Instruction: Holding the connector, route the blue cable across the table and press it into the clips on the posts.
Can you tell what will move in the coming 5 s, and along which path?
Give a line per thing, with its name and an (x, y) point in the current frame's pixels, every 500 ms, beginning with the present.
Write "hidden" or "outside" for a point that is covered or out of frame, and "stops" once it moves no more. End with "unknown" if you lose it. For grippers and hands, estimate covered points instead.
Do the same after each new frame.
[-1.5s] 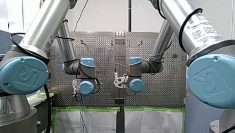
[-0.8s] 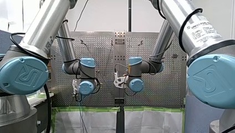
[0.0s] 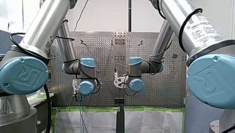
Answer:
thin blue cable: (82, 105) (82, 105) (82, 105) (82, 105) (82, 105) (82, 105) (82, 105) (82, 105) (81, 105) (79, 102) (78, 96)
robot's left gripper: (96, 80) (96, 80) (96, 80) (96, 80) (96, 80) (96, 81) (96, 82) (96, 82) (96, 82) (92, 79) (90, 68)
robot's right gripper: (126, 79) (126, 79) (126, 79) (126, 79) (126, 79) (126, 79) (126, 79) (126, 81) (127, 89) (126, 84) (120, 68)

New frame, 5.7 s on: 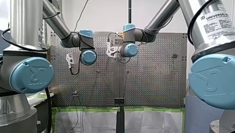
thin blue cable: (75, 90) (69, 85) (66, 81) (66, 79) stops
robot's left gripper: (85, 55) (80, 46) (79, 45) (77, 43) (73, 43) (75, 44) (74, 44) (73, 43) (75, 45) (75, 47) (73, 48)
robot's right gripper: (115, 54) (112, 50) (107, 43) (103, 43) (102, 45) (101, 41) (101, 43) (102, 42) (103, 40) (104, 40) (103, 43)

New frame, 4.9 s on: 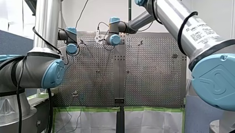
thin blue cable: (64, 80) (65, 79) (68, 78) (69, 78) (69, 78) (70, 78) (68, 78) stops
robot's left gripper: (73, 48) (74, 48) (75, 47) (80, 42) (84, 41) (88, 42) (88, 46) (88, 47) (86, 50) (86, 55) (85, 63)
robot's right gripper: (103, 42) (103, 46) (103, 47) (103, 48) (104, 48) (104, 48) (104, 48) (104, 48) (104, 49) (105, 59) (105, 63)

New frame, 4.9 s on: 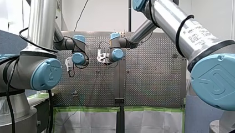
thin blue cable: (67, 78) (68, 78) (69, 78) (72, 78) (73, 77) (74, 77) (74, 76) (75, 76) (75, 76) (76, 76) (78, 76)
robot's left gripper: (85, 61) (87, 69) (87, 71) (89, 72) (89, 72) (91, 71) (90, 73) (89, 73) (89, 73) (91, 71) (96, 73)
robot's right gripper: (105, 62) (106, 66) (106, 70) (110, 71) (111, 71) (115, 70) (117, 70) stops

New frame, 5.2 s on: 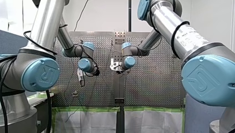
thin blue cable: (78, 76) (79, 76) (79, 76) (80, 76) (80, 76) (80, 76) (81, 75) (82, 73) (84, 70) (86, 68) (87, 67)
robot's left gripper: (98, 71) (101, 70) (104, 70) (106, 72) (107, 72) (107, 72) (108, 70) (107, 60) (106, 52) (105, 42) (105, 44)
robot's right gripper: (118, 71) (118, 69) (119, 72) (119, 70) (120, 70) (120, 70) (120, 69) (121, 63) (120, 51) (121, 40) (122, 41)

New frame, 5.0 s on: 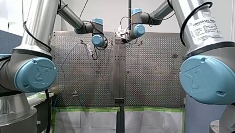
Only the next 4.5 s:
robot's left gripper: (105, 44) (105, 45) (104, 44) (105, 47) (106, 47) (107, 41) (112, 34) (116, 35) (120, 38) (120, 40)
robot's right gripper: (122, 41) (124, 40) (129, 41) (131, 42) stops

